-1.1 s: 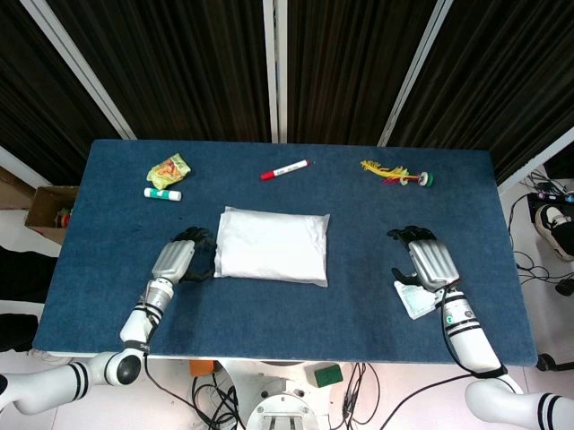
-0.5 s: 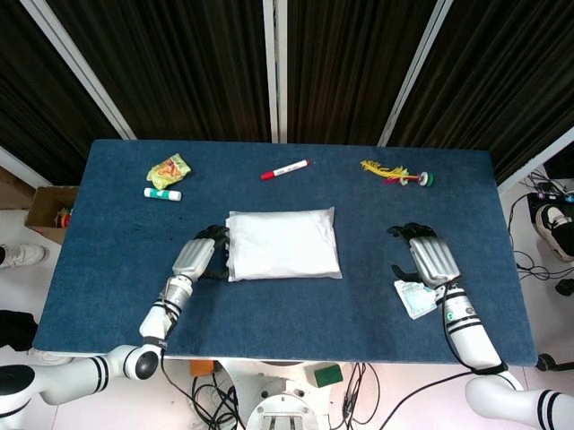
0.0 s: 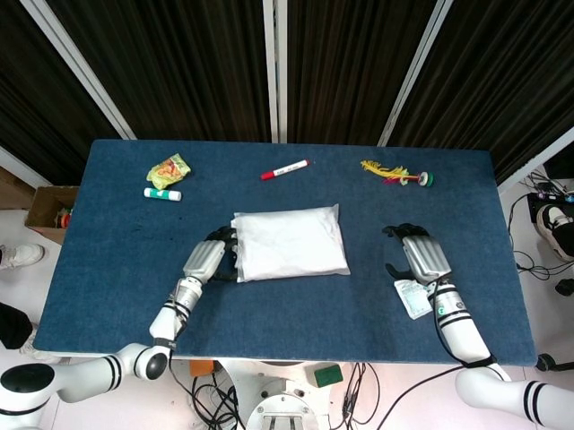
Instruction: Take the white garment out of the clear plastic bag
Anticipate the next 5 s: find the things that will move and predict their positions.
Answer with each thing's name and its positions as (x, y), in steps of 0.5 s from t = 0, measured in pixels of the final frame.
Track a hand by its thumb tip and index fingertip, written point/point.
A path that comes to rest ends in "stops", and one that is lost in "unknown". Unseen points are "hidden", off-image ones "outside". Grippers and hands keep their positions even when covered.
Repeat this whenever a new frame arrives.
white folded garment: (290, 244) (292, 243) (292, 243) (290, 244) (284, 249) (289, 253) (294, 254) (294, 254) (292, 253) (289, 253) (248, 256)
clear plastic bag: (291, 244) (293, 243) (294, 243) (291, 244) (287, 249) (293, 252) (298, 253) (297, 253) (300, 251) (305, 248) (338, 237)
left robot hand: (239, 276)/(238, 237) (243, 276)/(242, 237) (245, 274)/(244, 238) (240, 271)/(240, 245) (235, 276)/(235, 255) (243, 284)/(244, 265) (249, 286)/(251, 268) (249, 286)/(251, 268) (242, 281)/(245, 264) (230, 273)/(235, 257) (188, 262)/(191, 246)
right robot hand: (387, 264)/(383, 230) (359, 261)/(351, 233) (342, 262)/(333, 235) (355, 264)/(347, 237) (361, 270)/(357, 245) (356, 274)/(357, 252) (357, 269)/(358, 251) (355, 264)/(355, 251) (358, 258)/(358, 248) (367, 251)/(367, 241) (401, 243)/(403, 235)

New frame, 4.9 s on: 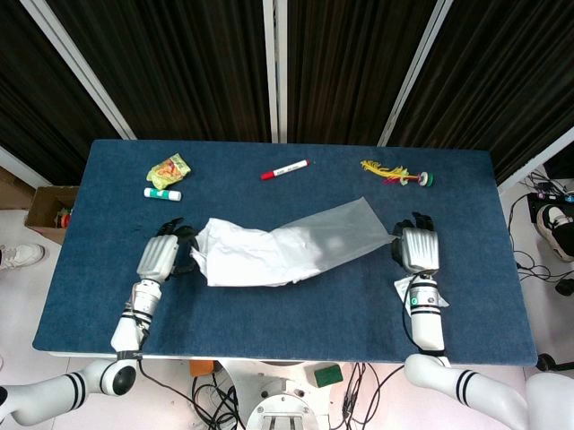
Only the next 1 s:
white folded garment: (256, 255) (218, 256) (219, 257)
clear plastic bag: (331, 237) (369, 237) (364, 242)
left robot hand: (196, 262)/(198, 246) (159, 261)/(161, 245) (142, 268)/(135, 218)
right robot hand: (394, 242)/(396, 234) (431, 248)/(433, 239) (443, 265)/(459, 214)

